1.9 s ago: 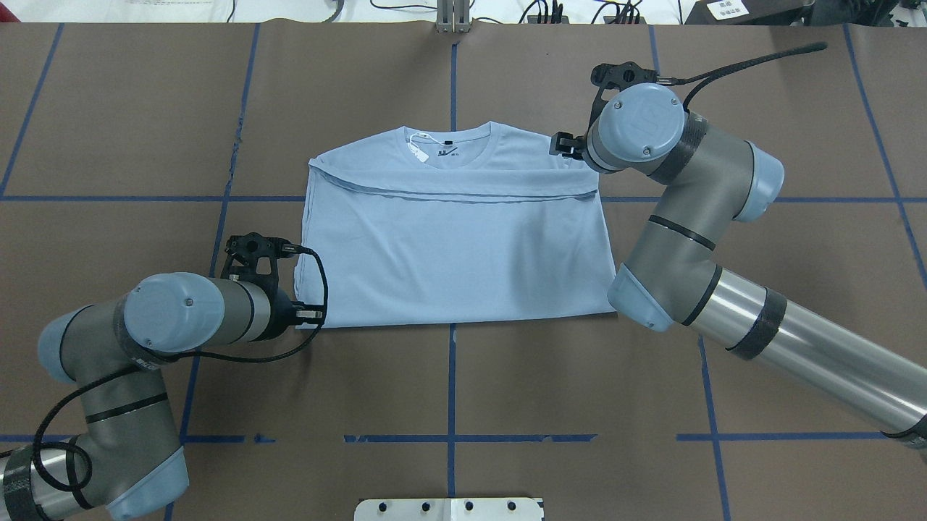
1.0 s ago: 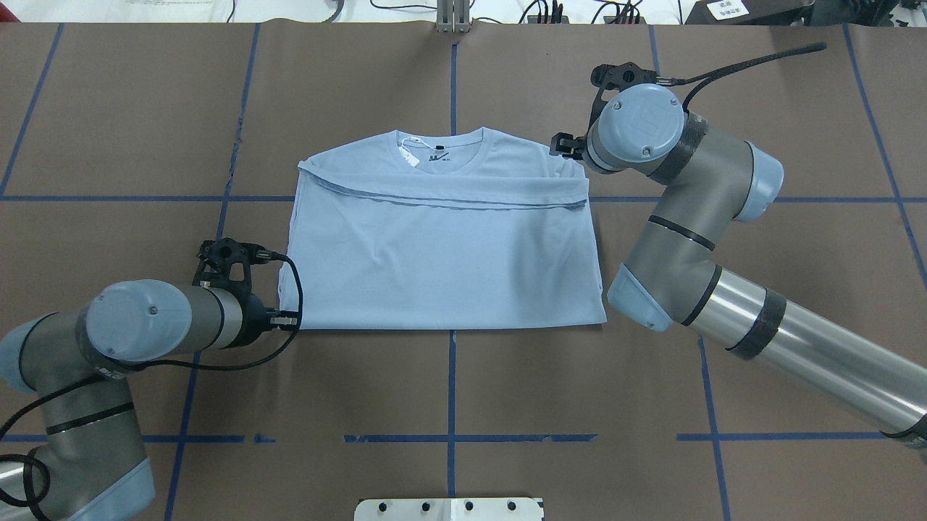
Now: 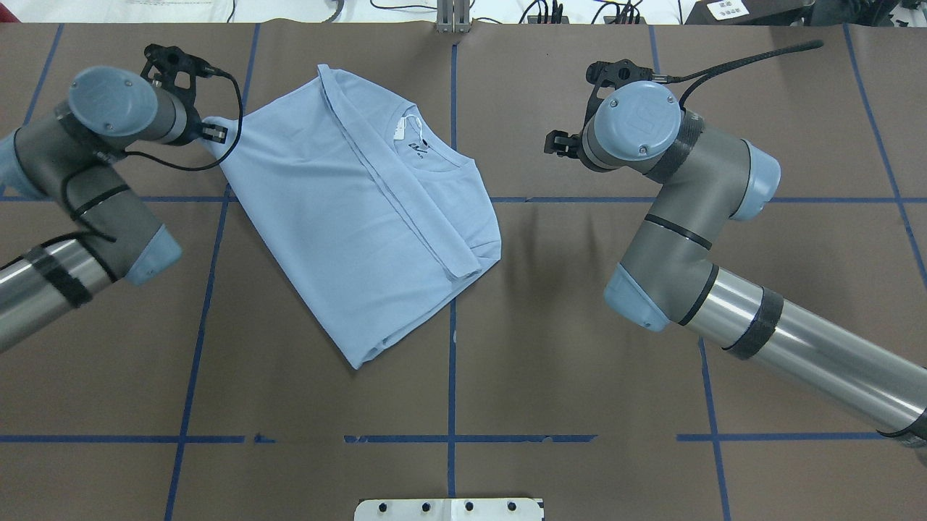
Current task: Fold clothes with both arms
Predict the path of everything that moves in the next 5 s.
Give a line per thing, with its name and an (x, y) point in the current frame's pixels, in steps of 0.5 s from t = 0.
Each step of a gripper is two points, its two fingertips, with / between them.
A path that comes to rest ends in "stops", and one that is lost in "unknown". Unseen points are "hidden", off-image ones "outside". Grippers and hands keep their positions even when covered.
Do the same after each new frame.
light blue T-shirt: (362, 208) (348, 201) (333, 194) (323, 188) (323, 188) (323, 188) (323, 188) (364, 208) (405, 228) (438, 258) (462, 297)
robot's left gripper: (204, 133)/(204, 133) (191, 72)/(195, 74) (172, 69)/(219, 87) (177, 71)/(226, 90) stops
robot's right gripper: (563, 152)/(616, 159) (553, 149)/(606, 158) (474, 161)/(521, 182) (431, 197)/(468, 216) (431, 215)/(456, 227) (433, 225)/(457, 236) (437, 229)/(453, 236) (443, 225)/(444, 225) (517, 244)/(518, 245) (571, 335)/(571, 335) (564, 404)/(567, 405)

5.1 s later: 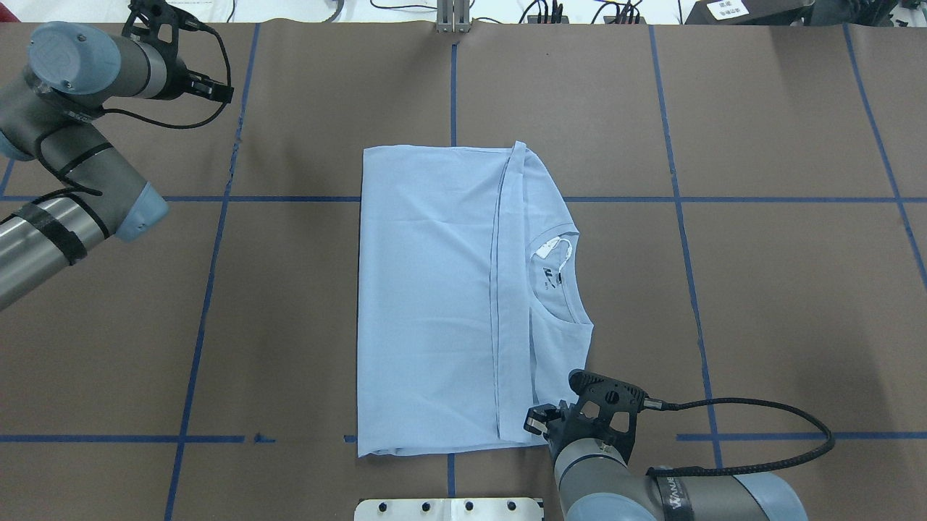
robot's right gripper: (564, 407)/(567, 408) (539, 417)/(587, 423) (511, 445)/(571, 439) (481, 444)/(537, 435) (488, 436)/(535, 426) (496, 433)/(530, 420) (498, 441)/(527, 428) (499, 443)/(524, 431) (508, 430)/(517, 426) (510, 424)/(511, 424) (520, 416)/(520, 416)

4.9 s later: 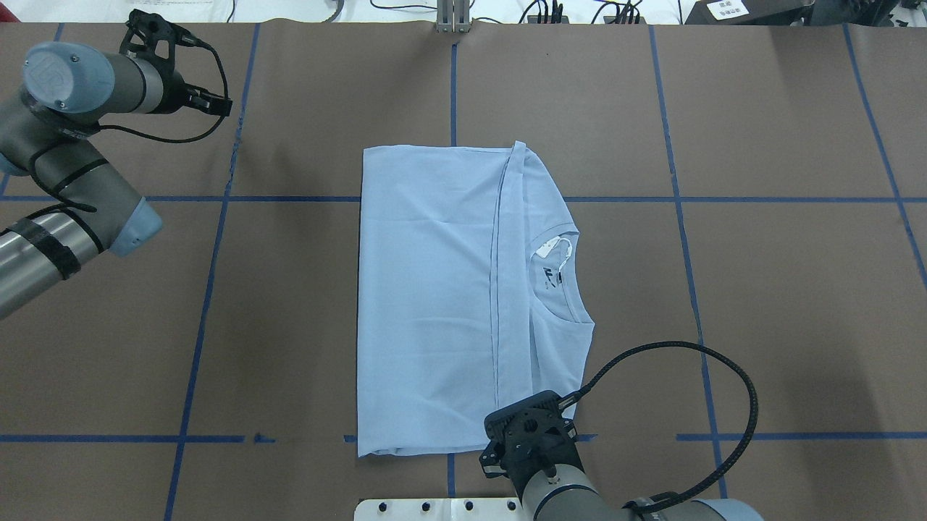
light blue T-shirt: (465, 301) (468, 307) (472, 316) stops
robot's left gripper: (180, 84)/(227, 103) (186, 91)/(233, 108) (188, 94)/(235, 111) (187, 95)/(235, 112) (187, 95)/(235, 112) (190, 97)/(237, 114) stops
robot's right gripper: (513, 418)/(514, 417) (562, 423)/(562, 423) (563, 458)/(564, 458) (545, 453)/(575, 453) (521, 434)/(579, 424) (522, 421)/(547, 413) (528, 419)/(545, 413) (536, 409)/(536, 409) (560, 403)/(560, 403) (571, 425)/(571, 425) (557, 430)/(575, 431)

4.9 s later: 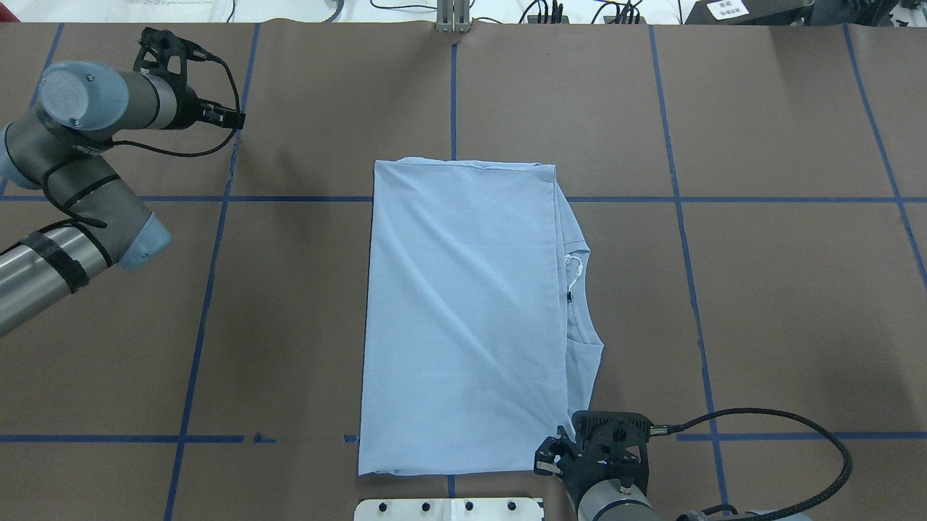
robot's left gripper: (195, 101)/(241, 117) (205, 110)/(251, 123) (245, 218)/(289, 219) (287, 347)/(331, 338) (323, 426)/(361, 409) (345, 454)/(375, 436) (356, 470)/(387, 453) (361, 477)/(391, 462) (370, 476)/(394, 463) stops
robot's right gripper: (562, 431)/(574, 432) (527, 405)/(575, 410) (539, 384)/(589, 399) (545, 373)/(593, 392) stops

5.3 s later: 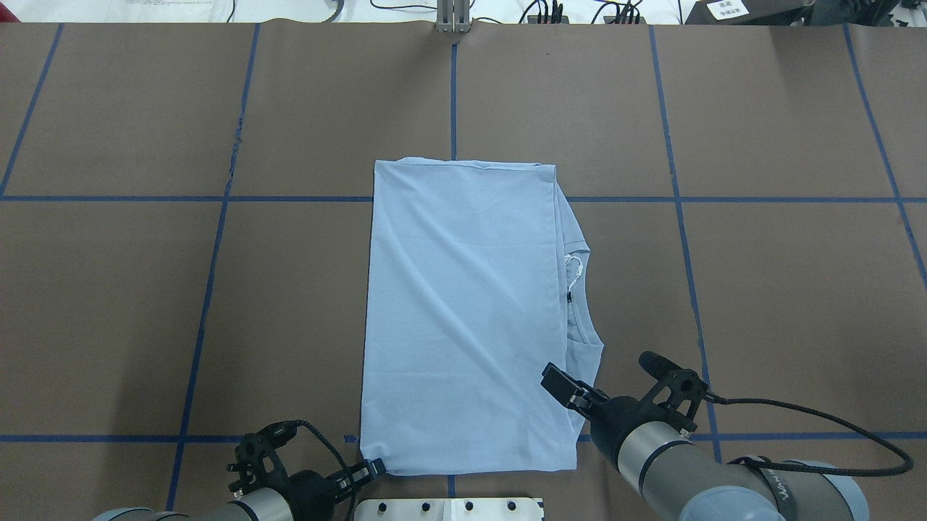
light blue T-shirt: (472, 318) (472, 318) (472, 318) (472, 318) (472, 318) (472, 318) (470, 320) (464, 337) (458, 346) (458, 311) (456, 301)
robot's left gripper: (380, 466)/(386, 463) (382, 466)/(384, 465) (382, 467)/(382, 467) (381, 469)/(382, 468) (381, 469)/(382, 468) (381, 469)/(382, 468) (382, 465)/(383, 464) (360, 469)/(361, 468) (356, 450)/(358, 449) (380, 341)/(382, 340) (376, 274)/(377, 274)
robot's right gripper: (548, 370)/(593, 393) (551, 378)/(596, 407) (546, 400)/(592, 429) (546, 409)/(591, 436) (539, 411)/(573, 432) (549, 417)/(559, 423) (549, 409)/(551, 410) (545, 407)/(548, 408) (555, 402)/(558, 404) (533, 332)/(535, 333) (525, 271)/(527, 272)

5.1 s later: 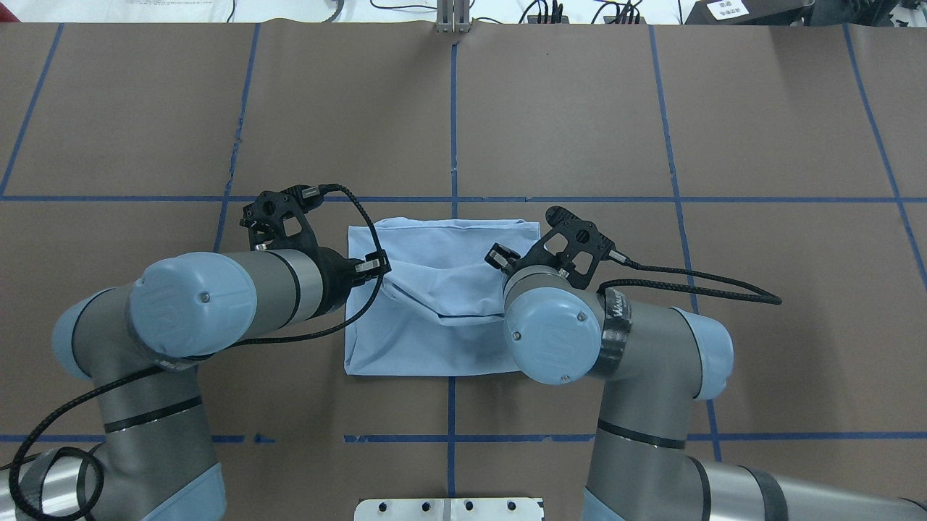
robot's left gripper: (375, 271)/(377, 270) (367, 251)/(369, 251) (365, 250)/(366, 249) (363, 249)/(373, 247) (335, 241)/(389, 232) stops
robot's right gripper: (524, 267)/(526, 268) (523, 244)/(525, 245) (529, 240)/(531, 242) (523, 233)/(535, 239) (483, 243)/(535, 260) (472, 291)/(526, 289) (478, 299)/(531, 293) (479, 274)/(532, 269) (486, 230)/(537, 227) (473, 200)/(526, 200) (470, 246)/(518, 251)

